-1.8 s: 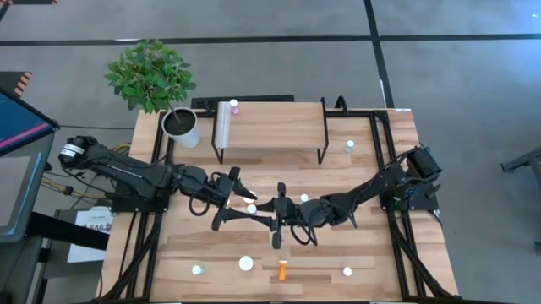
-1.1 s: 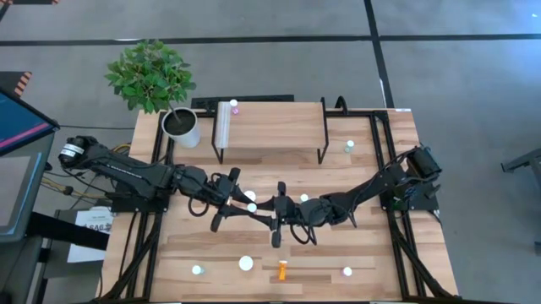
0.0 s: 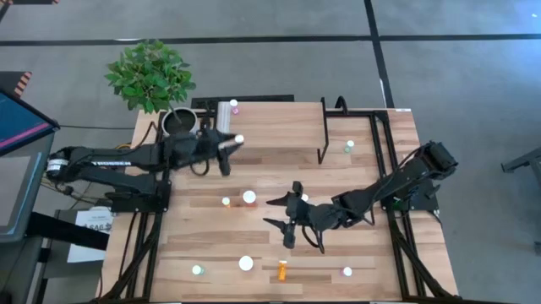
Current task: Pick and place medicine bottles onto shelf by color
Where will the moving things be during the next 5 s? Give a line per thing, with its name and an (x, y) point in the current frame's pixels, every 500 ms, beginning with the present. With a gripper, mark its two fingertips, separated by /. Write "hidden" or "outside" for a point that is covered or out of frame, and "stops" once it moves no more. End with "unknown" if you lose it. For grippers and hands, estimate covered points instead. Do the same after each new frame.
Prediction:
pink medicine bottle: (240, 143) (239, 125) (236, 121) stops
robot's left gripper: (240, 136)/(242, 141) (238, 119)/(241, 123) (234, 115)/(237, 119) (230, 118)/(233, 121) (232, 118)/(236, 122) (232, 119)/(237, 124) (232, 119)/(238, 126) (227, 115)/(234, 124) (219, 127)/(224, 138) (214, 173)/(211, 186) (217, 184)/(215, 197)
robot's right gripper: (263, 219)/(267, 202) (263, 218)/(267, 202) (264, 221)/(267, 204) (263, 219)/(267, 202) (263, 218)/(267, 202) (263, 218)/(267, 202) (263, 218)/(267, 202) (263, 218)/(267, 202) (265, 215)/(270, 199) (278, 232)/(283, 214) (304, 238)/(313, 227)

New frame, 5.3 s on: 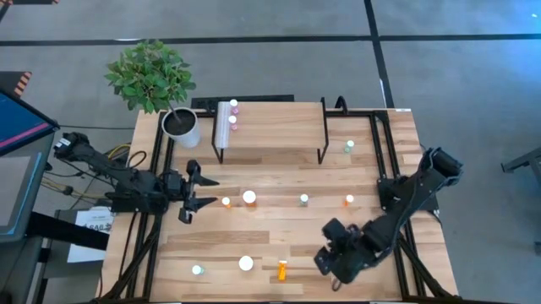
robot's right gripper: (320, 254)/(330, 245) (342, 272)/(351, 260) (343, 274)/(353, 262) (344, 276)/(353, 264) (351, 281)/(359, 270) (347, 284)/(356, 273) (340, 271)/(348, 262) (337, 271)/(344, 261) (336, 271)/(344, 262) (339, 273)/(347, 264) (341, 272)/(346, 266)

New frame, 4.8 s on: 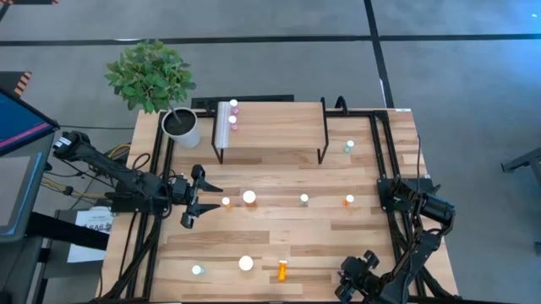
robot's left gripper: (223, 192)/(220, 206) (223, 193)/(220, 206) (233, 207)/(229, 221) (250, 228)/(244, 242) (260, 228)/(255, 244) (264, 228)/(258, 247) (264, 229)/(258, 247) (263, 230)/(260, 243) (263, 231)/(260, 242) (263, 231)/(260, 242) (258, 228)/(256, 238)
robot's right gripper: (340, 273)/(347, 265) (340, 272)/(345, 267) (309, 265)/(313, 258) (268, 253)/(270, 245) (257, 248)/(259, 240) (255, 245)/(257, 237) (253, 242)/(255, 234) (253, 242)/(255, 234) (252, 243)/(255, 234) (254, 248)/(259, 232) (270, 240)/(276, 226)

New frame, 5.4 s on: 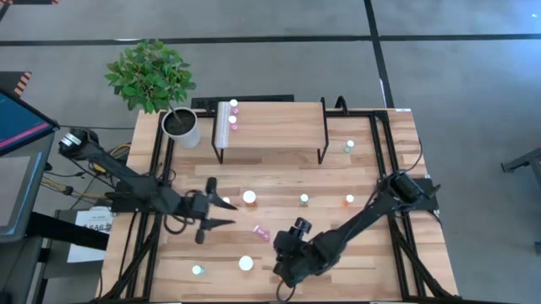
robot's left gripper: (237, 211)/(235, 222) (224, 202)/(222, 213) (224, 203)/(222, 214) (224, 203)/(222, 214) (224, 203)/(222, 214) (227, 207)/(224, 219) (242, 210)/(239, 229) (250, 212)/(247, 231) (252, 216)/(248, 230) (251, 220)/(249, 228) (251, 220)/(249, 227)
robot's right gripper: (273, 245)/(280, 231) (263, 238)/(270, 226) (264, 242)/(270, 229) (266, 238)/(270, 230) (266, 237)/(269, 231) (269, 231)/(272, 225) (262, 229)/(265, 222) stops

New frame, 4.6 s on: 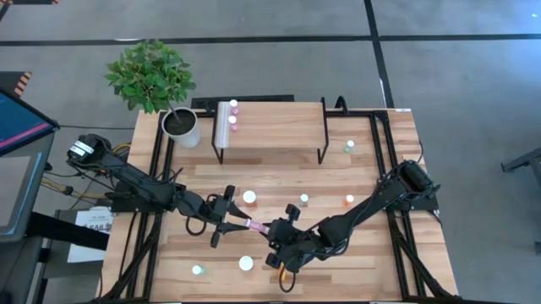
pink medicine bottle: (257, 226) (258, 226) (255, 217) (243, 183) (232, 145) (231, 136) stops
robot's left gripper: (251, 220)/(249, 227) (251, 220)/(249, 227) (252, 217)/(251, 224) (237, 173)/(238, 180) (227, 140)/(229, 147) (228, 133)/(230, 139) (228, 128)/(231, 134) (231, 128)/(233, 134) (230, 129)/(232, 135) (229, 127)/(232, 136) (230, 124)/(233, 133)
robot's right gripper: (260, 231)/(263, 224) (259, 232)/(263, 223) (266, 234)/(272, 221) (270, 234)/(276, 220) stops

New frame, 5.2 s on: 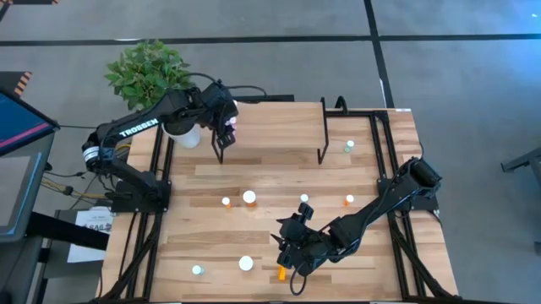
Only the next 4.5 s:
robot's left gripper: (228, 121)/(232, 130) (223, 132)/(224, 142) (216, 186)/(214, 194) (219, 189)/(218, 197) (219, 191)/(217, 200) (222, 188)/(220, 196) (226, 193)/(224, 201) (224, 198)/(222, 206) (225, 200)/(223, 208) (228, 205)/(226, 213)
robot's right gripper: (271, 234)/(277, 220) (271, 235)/(278, 221) (268, 234)/(273, 220) (258, 226)/(264, 213) (259, 228)/(264, 216) (260, 230)/(265, 218) (267, 238)/(271, 226) (275, 236)/(280, 225) (275, 254)/(279, 241) (268, 246)/(271, 234)

